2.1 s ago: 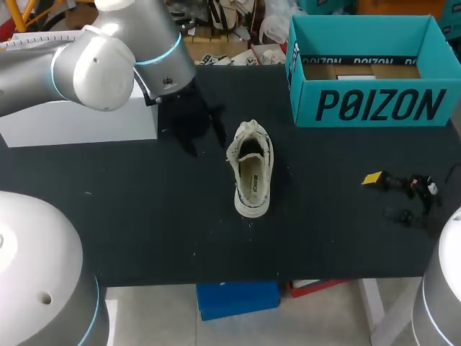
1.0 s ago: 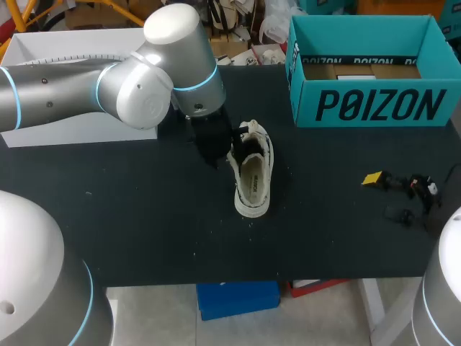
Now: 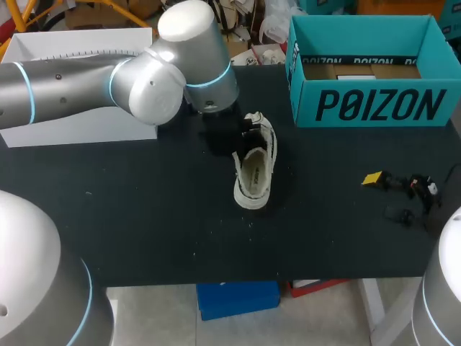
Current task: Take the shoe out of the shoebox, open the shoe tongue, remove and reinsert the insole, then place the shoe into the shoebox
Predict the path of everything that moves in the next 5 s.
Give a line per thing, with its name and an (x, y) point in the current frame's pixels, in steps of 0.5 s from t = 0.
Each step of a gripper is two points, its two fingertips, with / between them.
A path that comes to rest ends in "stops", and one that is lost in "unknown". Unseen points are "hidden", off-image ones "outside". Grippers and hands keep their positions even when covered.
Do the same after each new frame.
black and cream sneaker: (254, 160) (246, 131) (234, 122) (234, 122) (225, 113) (202, 92) (176, 76) (164, 55) (130, 37) (77, 32) (34, 30)
white shoebox: (77, 88) (77, 88) (77, 88) (77, 88) (77, 88) (77, 88) (64, 85) (55, 84) stops
matching canvas sneaker: hidden (84, 110) (84, 110) (84, 110) (84, 110) (84, 110) (63, 107) (50, 106) stops
robot's left gripper: (242, 160)/(241, 160) (233, 133)/(232, 133) (222, 124)/(220, 125) (221, 124)/(220, 125) (220, 121)/(219, 121) (191, 96)/(190, 97) (146, 77)/(146, 78) (157, 67)/(157, 68) (128, 43)/(128, 44) (74, 40)/(73, 41) (28, 37)/(27, 38)

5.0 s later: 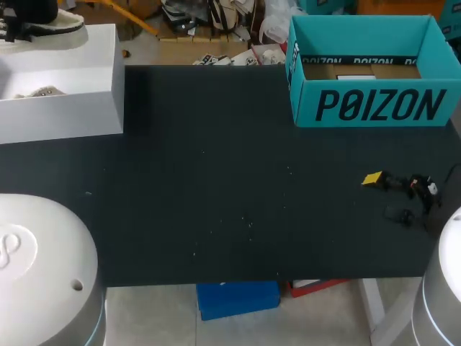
black and cream sneaker: (34, 30) (30, 43) (45, 55) (72, 55) (92, 59) (98, 63) (92, 63) (87, 68) (86, 74) stops
white shoebox: (55, 84) (55, 84) (55, 84) (62, 80) (69, 77) (74, 75) stops
matching canvas sneaker: (50, 106) (50, 106) (50, 106) (58, 102) (67, 99) (71, 97) stops
robot's left gripper: (28, 37)/(27, 38) (24, 50)/(24, 51) (45, 62)/(45, 62) (76, 63)/(76, 63) (99, 61)/(99, 62) (105, 71)/(105, 72) (95, 69)/(94, 69) (89, 71)/(89, 71) (88, 67)/(85, 81) (76, 51)/(70, 74) (52, 50)/(49, 72)

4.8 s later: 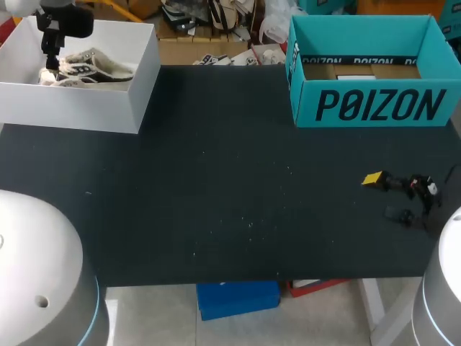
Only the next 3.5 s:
robot's left gripper: (60, 47)/(56, 71) (42, 59)/(41, 70) (23, 76)/(23, 76) (15, 88)/(15, 88) (29, 94)/(29, 94) (38, 96)/(38, 96) (42, 104)/(42, 104) (42, 94)/(42, 94)

